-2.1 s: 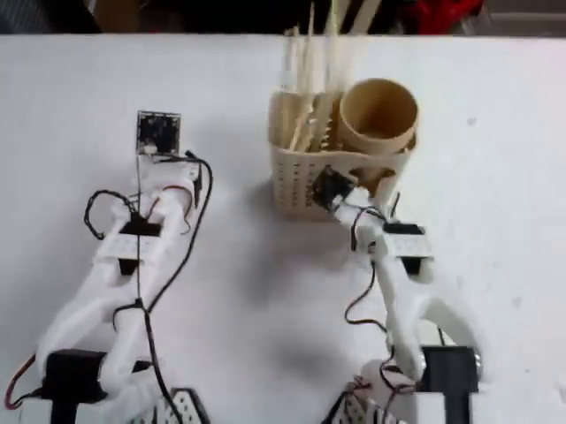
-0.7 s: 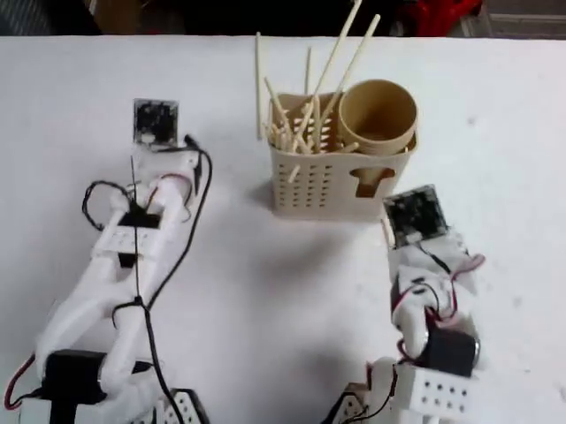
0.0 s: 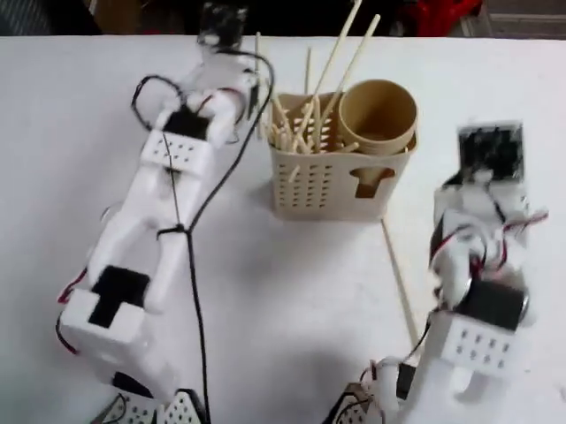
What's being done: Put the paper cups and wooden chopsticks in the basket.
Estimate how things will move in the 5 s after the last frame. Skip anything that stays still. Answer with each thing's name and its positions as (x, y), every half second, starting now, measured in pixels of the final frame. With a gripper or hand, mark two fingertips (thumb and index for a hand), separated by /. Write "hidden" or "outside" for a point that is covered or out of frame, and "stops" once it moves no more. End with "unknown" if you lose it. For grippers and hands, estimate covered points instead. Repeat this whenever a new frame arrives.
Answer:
beige plastic basket: (341, 157) (341, 157) (341, 157) (341, 156) (342, 155) (356, 161) (370, 176) (373, 182) stops
stack of brown paper cups: (378, 124) (378, 124) (378, 124) (378, 123) (379, 121) (397, 122) (414, 132) (417, 137) stops
wooden chopstick: (400, 281) (400, 281) (400, 281) (400, 281) (401, 281) (410, 280) (440, 290) (502, 278) (500, 103) (420, 51) (392, 149)
wooden chopstick: (325, 88) (325, 88) (325, 88) (326, 88) (327, 86) (342, 94) (353, 123) (355, 180) (358, 215) (358, 217) (361, 219)
left gripper: (224, 120)/(240, 125) (230, 92)/(248, 97) (131, 111)/(149, 112) (95, 124)/(112, 124) (100, 135)/(117, 136) (103, 139)/(119, 140) (103, 139)/(119, 140) (112, 137)/(128, 139) (120, 137)/(136, 139) stops
right gripper: (444, 194)/(483, 189) (469, 97)/(501, 81) (432, 181)/(462, 162) (410, 231)/(437, 212) (398, 257)/(420, 242) (404, 270)/(418, 262) (438, 289)/(446, 284) (497, 276)/(505, 273) (484, 119)/(495, 118) (402, 81)/(413, 81) (382, 122)/(434, 118)

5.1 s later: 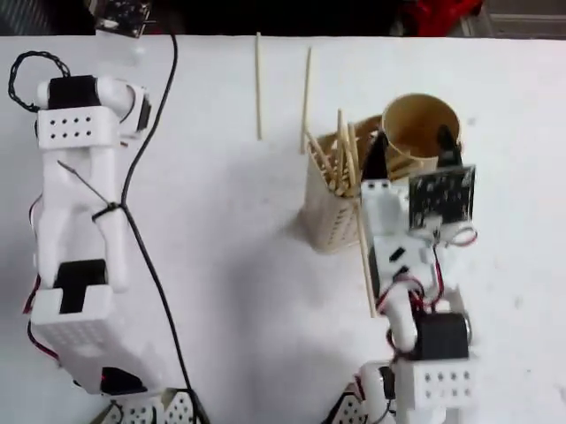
wooden chopstick: (362, 219) (362, 219) (353, 220) (346, 221) stops
left gripper: (121, 137)/(137, 140) (108, 148)/(131, 146) (99, 203)/(123, 190) (112, 264)/(131, 254) (122, 283)/(140, 279) stops
right gripper: (381, 132)/(443, 126) (374, 190)/(429, 182) (362, 256)/(399, 247) (356, 289)/(379, 282) (356, 293)/(377, 286) stops

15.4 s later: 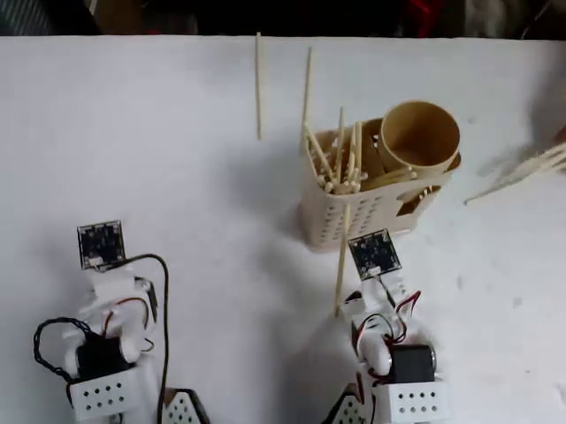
beige plastic basket: (372, 184) (372, 184) (372, 184) (373, 184) (367, 165) (329, 99) (273, 141) (250, 157) stops
stack of brown paper cups: (417, 144) (417, 144) (417, 144) (418, 145) (410, 123) (361, 43) (305, 104) (283, 128) stops
wooden chopstick: (386, 178) (386, 178) (386, 178) (385, 178) (377, 158) (334, 85) (270, 140) (244, 161) stops
wooden chopstick: (259, 86) (315, 90) (398, 97) hidden (367, 189) (320, 151) (275, 220) (258, 247) stops
wooden chopstick: (306, 100) (344, 100) (402, 101) hidden (371, 180) (323, 145) (277, 214) (260, 242) stops
wooden chopstick: (345, 222) (345, 222) (345, 222) (346, 224) (339, 208) (298, 129) (242, 128) (227, 128) (235, 128) stops
bundle of wooden chopsticks: (541, 164) (531, 165) (541, 180) (499, 222) (367, 184) (320, 148) (275, 218) (259, 245) stops
hand on the left: outside (362, 94)/(302, 97) (378, 88)/(346, 103) (349, 94)/(302, 121) (352, 114)/(291, 152) (304, 38)/(245, 78) (255, 86)/(193, 106) outside outside outside outside
hand on the right: outside (539, 189)/(526, 154) (534, 155)/(502, 141) outside (341, 205)/(388, 173) (290, 161)/(325, 142) (260, 234)/(290, 208) (323, 171)/(327, 149) (423, 49)/(396, 35) outside outside

